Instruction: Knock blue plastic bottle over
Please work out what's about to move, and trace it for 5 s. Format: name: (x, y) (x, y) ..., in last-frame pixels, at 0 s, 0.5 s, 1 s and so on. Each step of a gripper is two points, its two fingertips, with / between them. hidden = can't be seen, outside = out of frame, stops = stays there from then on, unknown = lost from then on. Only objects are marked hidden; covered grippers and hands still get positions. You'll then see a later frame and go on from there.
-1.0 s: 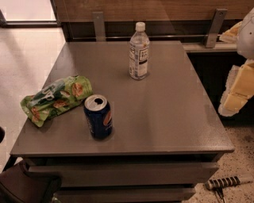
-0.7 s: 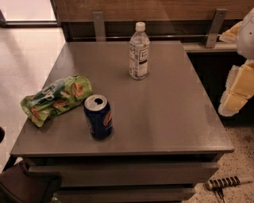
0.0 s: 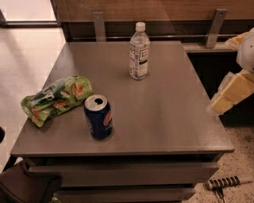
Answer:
robot gripper with yellow fingers: (211, 111)/(226, 43) (194, 99)/(223, 43) (183, 81)/(221, 29) (181, 79)/(219, 30) (175, 73)/(214, 30) (161, 63)/(199, 26) (144, 59)/(183, 26) (133, 58)/(168, 29) (121, 58)/(154, 33) (124, 51)/(144, 36) (125, 50)/(142, 37)

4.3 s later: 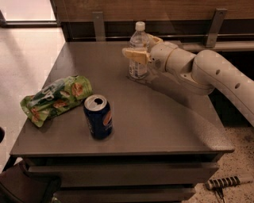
clear plastic bottle with white cap: (139, 52) (138, 52) (137, 52) (139, 50) (148, 46) (157, 42) (161, 44) (159, 50) (152, 56) (144, 63) (141, 65)
robot gripper with yellow fingers: (124, 52)/(145, 35) (124, 50)/(143, 36) (125, 49)/(141, 38) (128, 47)/(142, 37) (136, 44)/(149, 33) (143, 40)/(157, 28) (146, 44)/(158, 31) (144, 51)/(153, 38) (136, 58)/(144, 45) (128, 65)/(135, 52) (125, 67)/(131, 54)

